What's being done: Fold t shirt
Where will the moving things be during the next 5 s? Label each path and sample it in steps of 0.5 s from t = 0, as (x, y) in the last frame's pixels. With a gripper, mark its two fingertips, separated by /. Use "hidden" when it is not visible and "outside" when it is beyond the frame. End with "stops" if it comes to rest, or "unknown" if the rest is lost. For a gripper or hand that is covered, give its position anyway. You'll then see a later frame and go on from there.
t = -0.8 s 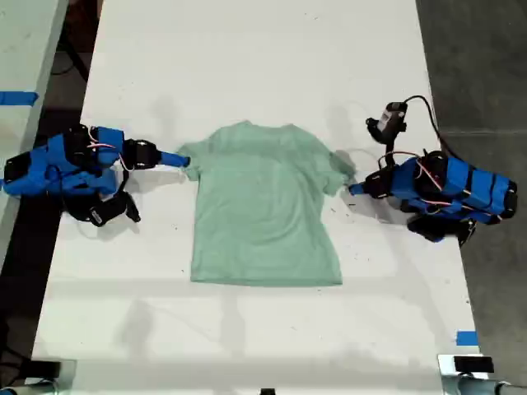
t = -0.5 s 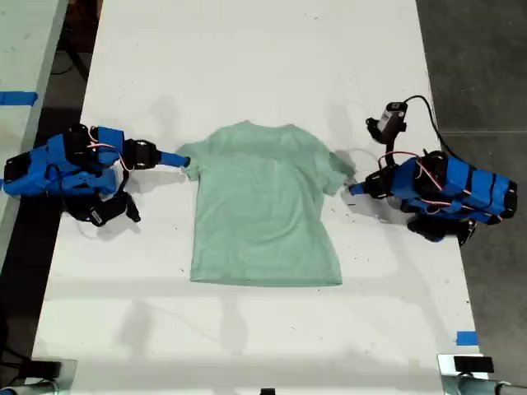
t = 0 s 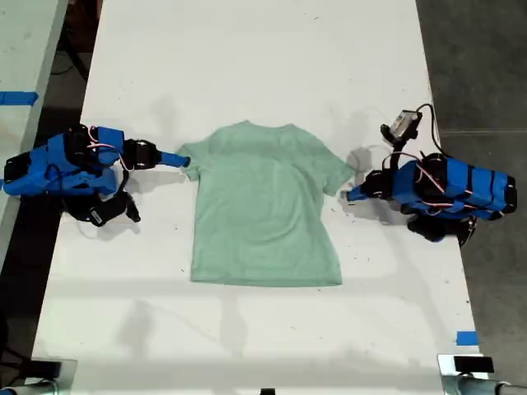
robot's right gripper: (352, 197)/(350, 197) (364, 167)/(351, 164) (358, 170)/(347, 168) (343, 158)/(341, 157) (278, 181)/(276, 182) (303, 148)/(288, 147) (348, 176)/(347, 176) (354, 179)/(353, 178) stops

